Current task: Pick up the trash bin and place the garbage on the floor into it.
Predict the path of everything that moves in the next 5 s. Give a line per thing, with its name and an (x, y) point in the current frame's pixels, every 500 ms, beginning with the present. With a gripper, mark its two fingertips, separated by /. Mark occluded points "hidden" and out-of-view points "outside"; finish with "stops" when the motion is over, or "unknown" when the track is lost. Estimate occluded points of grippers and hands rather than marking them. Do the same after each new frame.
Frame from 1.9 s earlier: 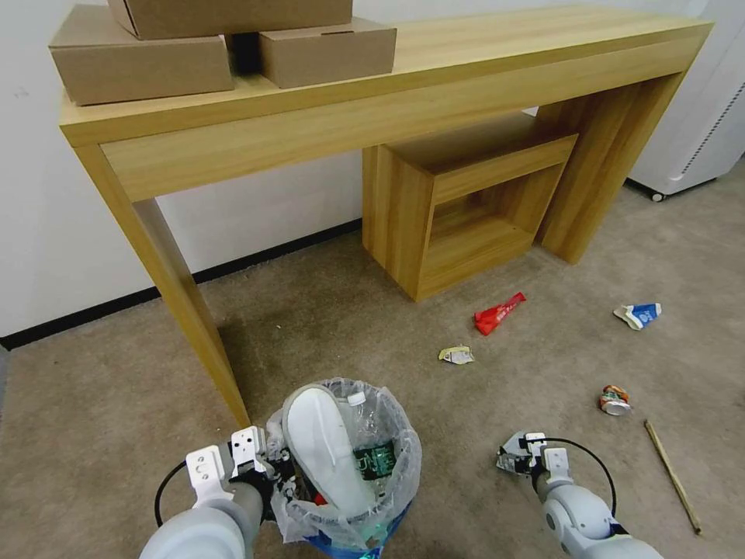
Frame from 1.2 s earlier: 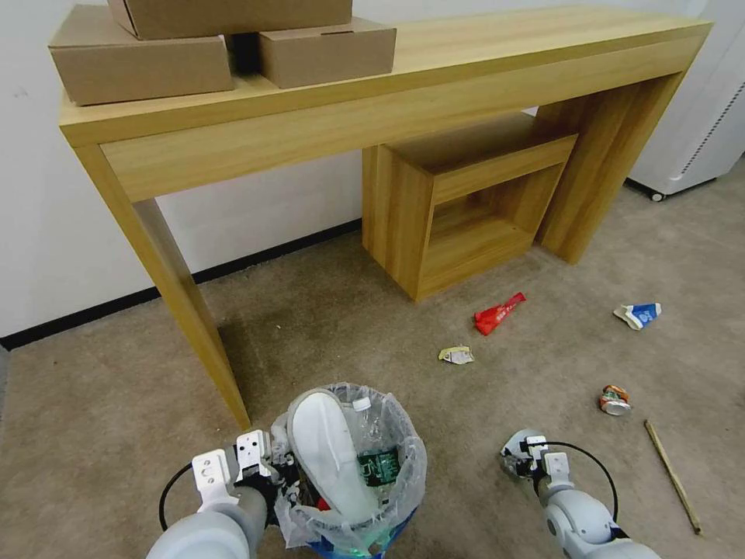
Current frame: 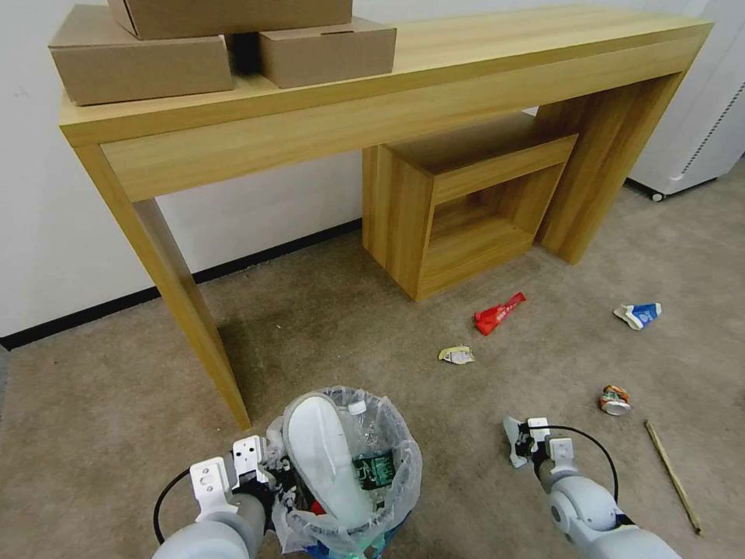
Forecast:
blue trash bin with plastic liner: (345, 477) (343, 476) (349, 476) (353, 459) (350, 452) (343, 445) (335, 439) (331, 433) (337, 434) (343, 434) (349, 435)
light blue face mask: (516, 441) (506, 388) (433, 304) (360, 347) (329, 395) (329, 391) (328, 387) (330, 388) (345, 404) (360, 420) (373, 434)
robot's left gripper: (287, 459)/(287, 459) (286, 459)/(286, 459) (291, 460)/(291, 460) (298, 445)/(298, 445) (297, 440)/(297, 440) (296, 440)/(296, 440) (287, 428)/(287, 428) (275, 426)/(275, 426) (281, 405)/(282, 405) (278, 398)/(278, 398) (294, 418)/(294, 418)
robot's right gripper: (520, 427)/(520, 427) (516, 375)/(516, 375) (462, 294)/(462, 294) (383, 322)/(383, 322) (339, 388)/(339, 388) (338, 402)/(333, 408) (357, 385)/(334, 417) (389, 337)/(354, 376) (464, 288)/(420, 307) (491, 291)/(445, 305) (535, 287)/(484, 300)

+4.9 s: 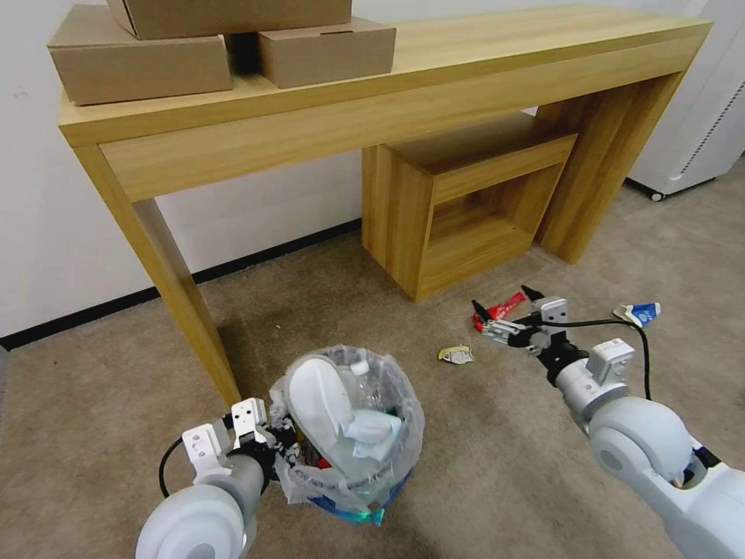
blue trash bin with plastic liner: (348, 434) (350, 437) (353, 440) (354, 441) (350, 439) (348, 443) (350, 450) (354, 455) (355, 459) (356, 461) (358, 465)
light blue face mask: (372, 433) (374, 437) (377, 442) (378, 443) (374, 441) (372, 445) (374, 452) (377, 457) (379, 460) (380, 463) (382, 467)
crumpled yellow wrapper: (456, 355) (456, 355) (456, 355) (456, 355) (456, 355) (456, 355) (456, 355) (457, 358) (459, 367) (457, 372) (447, 370)
robot's left gripper: (292, 417)/(293, 417) (294, 418)/(294, 418) (295, 420)/(295, 419) (298, 419)/(298, 419) (291, 418)/(291, 418) (289, 422)/(289, 422) (293, 427)/(293, 427) (295, 431)/(295, 431) (297, 435)/(297, 435) (297, 435)/(297, 435) (301, 440)/(301, 440)
robot's right gripper: (527, 287)/(477, 301) (562, 286)/(510, 293) (606, 309)/(548, 308) (660, 335)/(594, 323) (661, 344)/(594, 331) (635, 334)/(571, 323) (624, 336)/(562, 326) (618, 334)/(557, 325) (611, 331)/(550, 323) (611, 327)/(551, 320) (626, 328)/(563, 320)

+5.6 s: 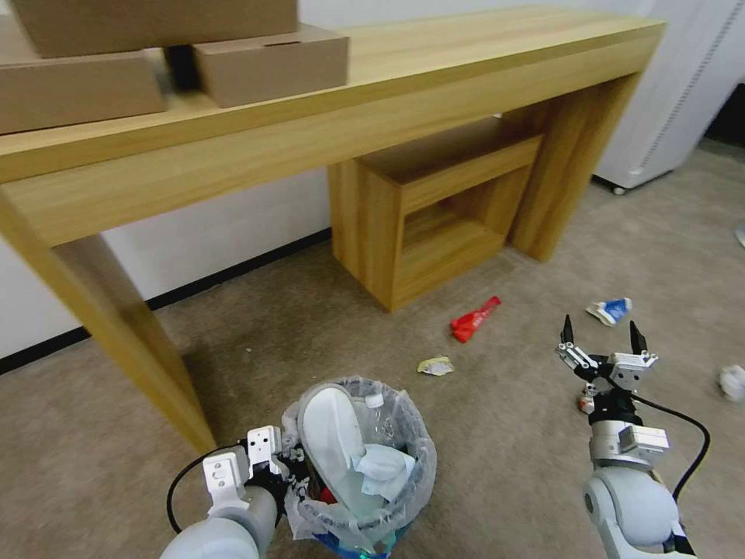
blue trash bin with plastic liner: (360, 469) (355, 462) (349, 454) (347, 453) (349, 460) (348, 460) (348, 459) (349, 462) (349, 464) stops
light blue face mask: (384, 472) (379, 463) (373, 455) (371, 455) (374, 461) (372, 461) (374, 459) (374, 462) (373, 464) stops
crumpled yellow wrapper: (435, 367) (387, 362) (359, 360) (359, 360) (364, 361) (375, 361) (376, 360) (399, 362) (403, 362) stops
robot's left gripper: (301, 444)/(301, 444) (296, 439)/(296, 439) (292, 432)/(292, 432) (288, 433)/(288, 433) (291, 438)/(292, 438) (290, 437)/(290, 437) (291, 436)/(291, 436) (291, 439)/(291, 439) (291, 441)/(291, 441) stops
robot's right gripper: (634, 325)/(569, 318) (647, 326)/(580, 316) (677, 330)/(606, 315) (665, 331)/(594, 319) (650, 333)/(581, 322) (630, 331)/(565, 323) (625, 330)/(560, 323) (623, 330)/(558, 324) (614, 325)/(550, 320) stops

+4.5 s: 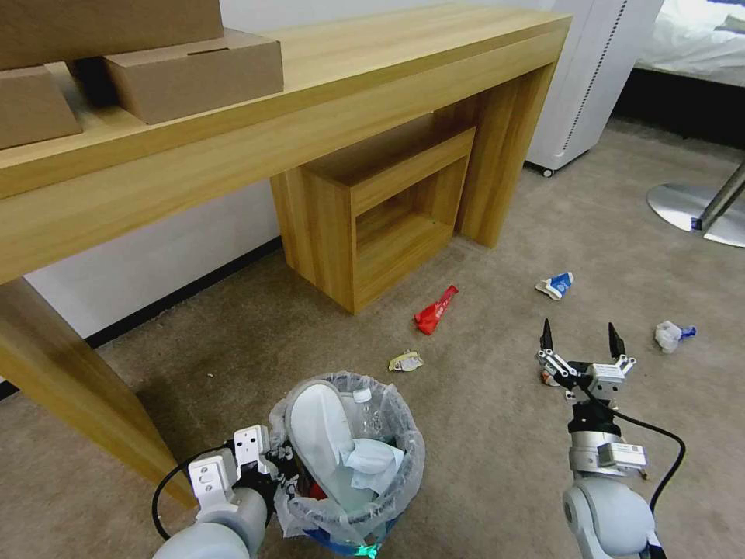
blue trash bin with plastic liner: (348, 465) (346, 468) (347, 468) (348, 469) (347, 469) (347, 470) (343, 470) (338, 470) (333, 469) (332, 472) (332, 476)
light blue face mask: (372, 465) (371, 468) (372, 469) (373, 471) (373, 471) (372, 472) (368, 472) (363, 471) (357, 471) (358, 473) (358, 477)
crumpled yellow wrapper: (406, 362) (406, 362) (408, 368) (409, 378) (411, 393) (413, 407) stops
robot's left gripper: (290, 443)/(290, 443) (288, 445)/(288, 445) (289, 445)/(289, 445) (289, 446)/(290, 446) (289, 446)/(290, 446) (289, 447)/(289, 447) (288, 446)/(289, 446) (280, 443)/(280, 443) (276, 447)/(276, 447) (274, 450)/(275, 450) (276, 455)/(276, 455)
robot's right gripper: (613, 327)/(550, 322) (610, 328)/(547, 323) (605, 329)/(544, 324) (601, 326)/(541, 322) (600, 326)/(540, 322) (604, 327)/(543, 322) (640, 321)/(574, 312) (606, 297)/(555, 296) (490, 317)/(458, 335) (456, 356)/(430, 380) (447, 380)/(421, 404)

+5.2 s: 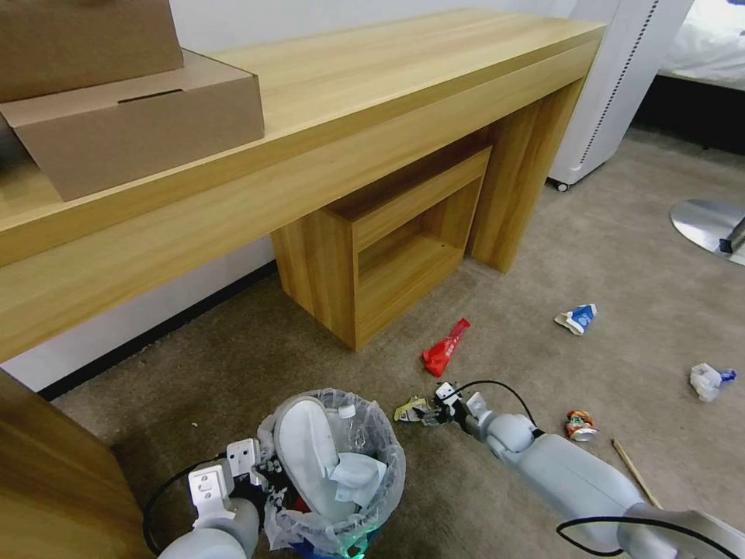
blue trash bin with plastic liner: (332, 477) (334, 482) (336, 484) (335, 486) (336, 486) stops
light blue face mask: (357, 479) (360, 483) (361, 487) (360, 488) (360, 489) (361, 490) (362, 491) (361, 497) (359, 501) (357, 496) (361, 495)
crumpled yellow wrapper: (413, 410) (411, 411) (414, 409) (410, 415) (405, 411) (401, 407) stops
robot's left gripper: (276, 457)/(276, 456) (278, 462)/(278, 462) (280, 464)/(280, 463) (278, 465)/(278, 465) (281, 466)/(282, 466) (281, 466)/(281, 466) (281, 466)/(281, 466) (282, 472)/(282, 472) (277, 475)/(277, 474) (274, 469)/(274, 469) (280, 469)/(280, 469)
robot's right gripper: (442, 382)/(416, 406) (418, 387)/(393, 411) (426, 394)/(400, 416) (421, 402)/(395, 424) (418, 400)/(398, 416) (409, 400)/(404, 404) (412, 400)/(411, 401) (438, 404)/(422, 416) (435, 380)/(407, 401) (410, 384)/(383, 406) (412, 387)/(385, 408)

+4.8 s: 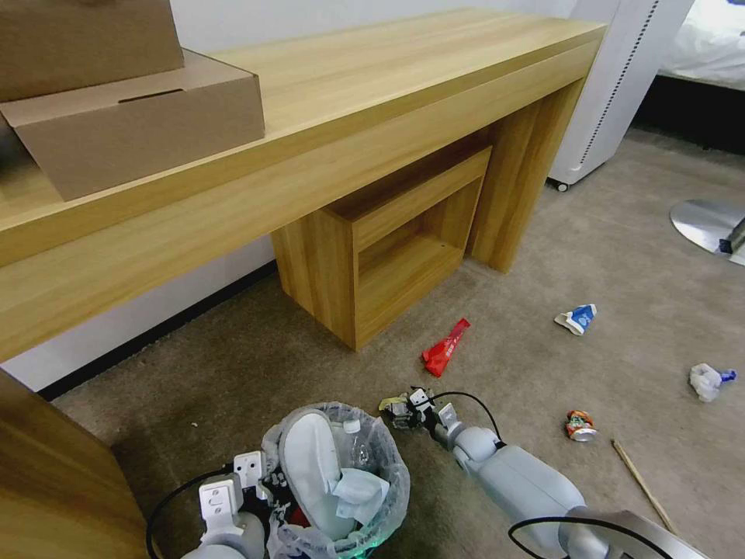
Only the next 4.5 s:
blue trash bin with plastic liner: (335, 491) (339, 491) (341, 493) (344, 496) (345, 496) (345, 498) (343, 494) (341, 490) (338, 481) (335, 470)
light blue face mask: (360, 495) (364, 496) (365, 498) (367, 500) (368, 501) (368, 504) (366, 499) (364, 494) (361, 484) (358, 473)
crumpled yellow wrapper: (398, 406) (398, 406) (397, 406) (396, 406) (392, 408) (381, 403) (385, 389) (389, 375) (383, 366) (370, 361)
robot's left gripper: (278, 469)/(278, 469) (282, 468)/(282, 468) (283, 471)/(283, 471) (285, 472)/(286, 472) (287, 473)/(287, 473) (287, 474)/(287, 474) (285, 470)/(285, 470) (281, 465)/(281, 465) (283, 462)/(284, 462) (278, 453)/(278, 453)
robot's right gripper: (412, 386)/(385, 408) (413, 389)/(386, 411) (411, 393)/(385, 415) (407, 390)/(381, 412) (403, 394)/(379, 415) (394, 399)/(383, 408) (394, 400)/(394, 400) (390, 384)/(390, 384) (415, 324)/(415, 324) (380, 328)/(380, 329)

